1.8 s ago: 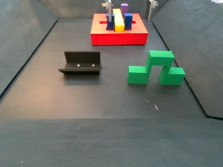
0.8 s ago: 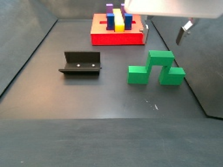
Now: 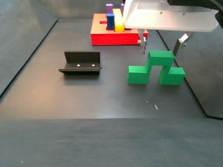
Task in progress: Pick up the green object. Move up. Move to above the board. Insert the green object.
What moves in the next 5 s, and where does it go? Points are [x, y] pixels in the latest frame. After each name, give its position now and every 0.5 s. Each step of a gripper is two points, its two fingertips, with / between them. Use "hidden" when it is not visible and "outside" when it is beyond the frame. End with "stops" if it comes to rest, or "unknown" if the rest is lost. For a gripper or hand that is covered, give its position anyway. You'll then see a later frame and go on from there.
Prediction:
green arch-shaped block: [157, 69] [157, 69] [157, 69] [158, 69] [158, 68] [158, 68] [158, 63] [166, 41] [178, 7] hidden hidden
gripper: [142, 53]/[173, 54] [142, 59]/[172, 60] [143, 63]/[172, 65] [151, 64]/[164, 65] [152, 63]/[165, 63] [151, 63]/[164, 63] [151, 62]/[164, 63] [155, 41]/[170, 42] outside outside outside

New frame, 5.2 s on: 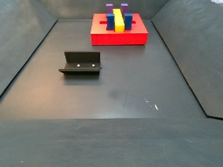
green arch-shaped block: hidden hidden [110, 0] [111, 1] [115, 3] [118, 6] [118, 10] [119, 12] [119, 13] [119, 14] [118, 15]
gripper: outside outside outside outside outside outside [113, 3]/[122, 3] [114, 6]/[122, 6] [114, 6]/[122, 6] [114, 7]/[122, 7] [112, 8]/[121, 8]

